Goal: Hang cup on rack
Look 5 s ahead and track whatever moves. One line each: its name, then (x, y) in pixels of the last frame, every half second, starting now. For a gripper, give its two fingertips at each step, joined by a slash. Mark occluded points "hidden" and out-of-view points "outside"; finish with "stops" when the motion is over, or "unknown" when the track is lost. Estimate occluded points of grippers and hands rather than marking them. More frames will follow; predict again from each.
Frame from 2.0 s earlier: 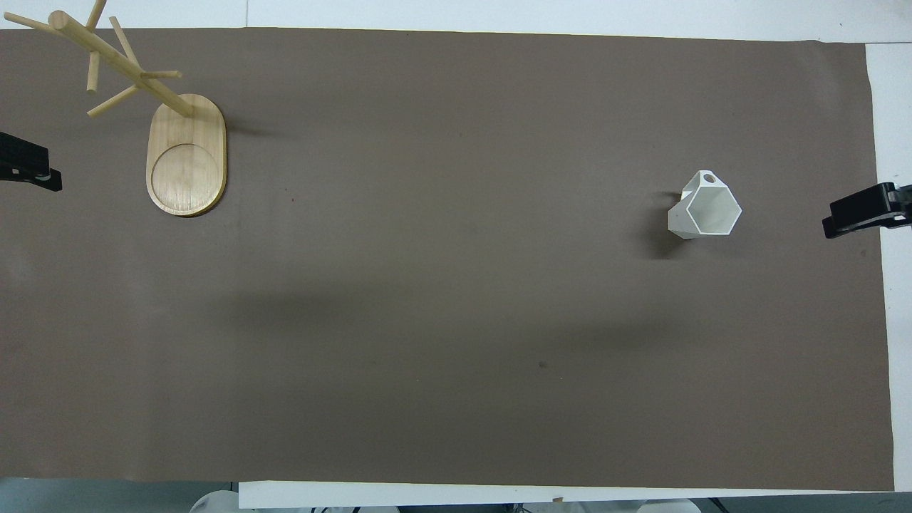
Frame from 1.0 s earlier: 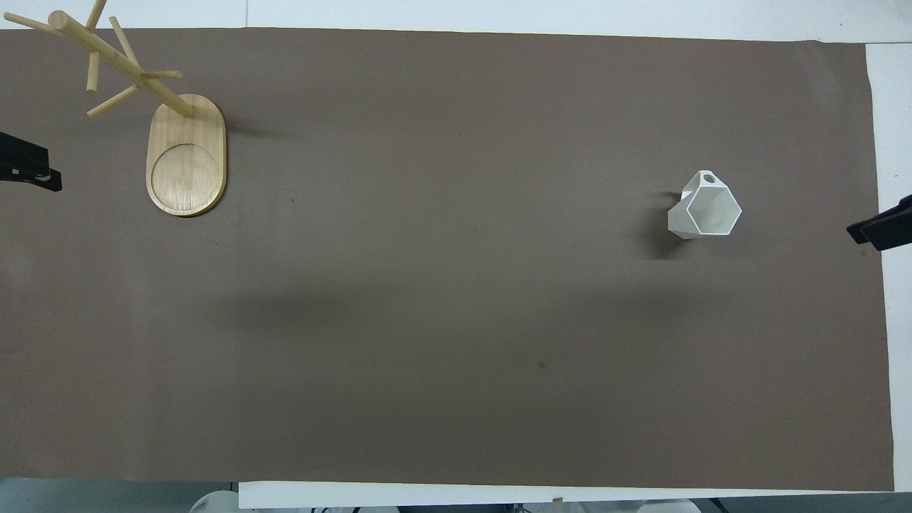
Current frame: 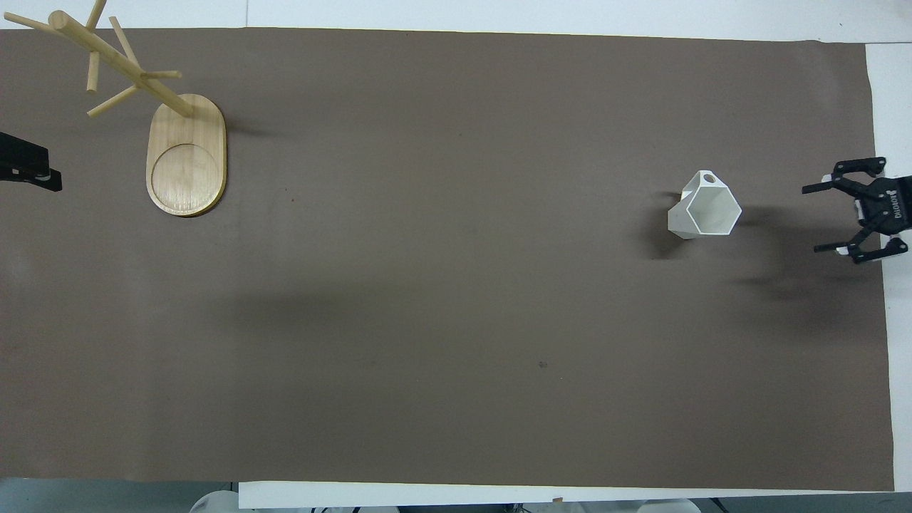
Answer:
white faceted cup: (704, 207) (704, 207) (704, 207) (704, 207) (703, 207) (675, 196) (620, 173) (497, 158) (395, 162) (338, 176) (325, 183)
robot's left gripper: (49, 181)/outside (49, 181)/outside (49, 181)/outside (49, 181)/outside (50, 181)/outside (49, 181)/outside (51, 181)/outside (72, 169)/outside (179, 167)/(99, 172) (279, 156)/(208, 165) (313, 157)/(244, 164)
robot's right gripper: (807, 191)/(819, 245) (756, 187)/(767, 237) (731, 189)/(742, 239) (699, 189)/(711, 238) (690, 195)/(700, 245) (672, 197)/(680, 238) (605, 171)/(614, 214) (470, 136)/(470, 183) (386, 150)/(377, 195) (338, 162)/(326, 210) (329, 167)/(315, 216)

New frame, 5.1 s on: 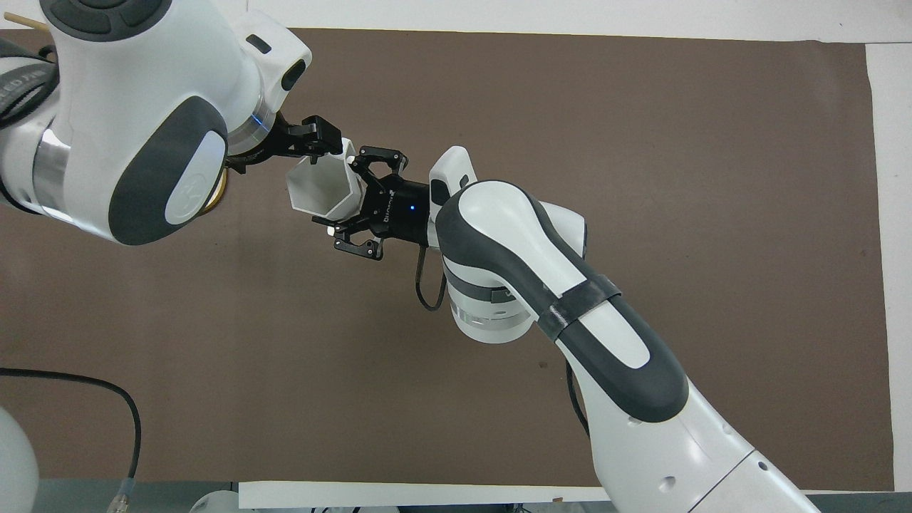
white faceted cup: (325, 184) (326, 184) (329, 182) (329, 181) (331, 180) (330, 179) (327, 175) (319, 165) (290, 144) (248, 85) (227, 85)
robot's left gripper: (312, 158)/(242, 165) (319, 175)/(248, 182) (336, 172)/(275, 179) (328, 174)/(296, 179) (307, 184)/(299, 186) (306, 186)/(300, 189) (297, 183)/(294, 185) (290, 177)/(287, 178) (258, 152)/(255, 153) (217, 101)/(215, 103) (198, 107)/(197, 110)
robot's right gripper: (329, 167)/(315, 216) (329, 167)/(316, 216) (332, 166)/(318, 215) (334, 164)/(320, 213) (333, 164)/(319, 213) (336, 162)/(320, 216) (342, 157)/(323, 217) (445, 126)/(430, 184) (651, 161)/(656, 215) (747, 182)/(750, 231) (787, 195)/(769, 233)

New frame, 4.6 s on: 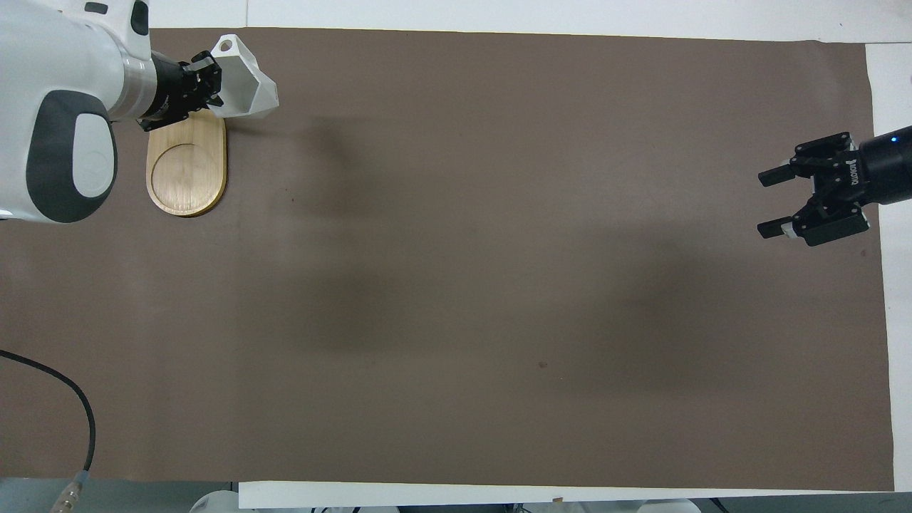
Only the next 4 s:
white faceted cup: (242, 80) (223, 86) (205, 92) (186, 98) (174, 97) (184, 86) (177, 103) stops
robot's left gripper: (212, 99)/(210, 101) (191, 108)/(190, 110) (177, 112)/(176, 114) (163, 118)/(161, 120) (145, 119)/(144, 121) (140, 118)/(130, 134) (107, 131)/(55, 162) (56, 166)/outside (53, 183)/outside
robot's right gripper: (759, 182)/(757, 229) (787, 195)/(769, 233) (787, 195)/(769, 233) (805, 213)/(778, 246) (796, 185)/(762, 229) (821, 209)/(765, 227) (848, 239)/(776, 231) (898, 243)/(826, 236) (901, 238)/(827, 230)

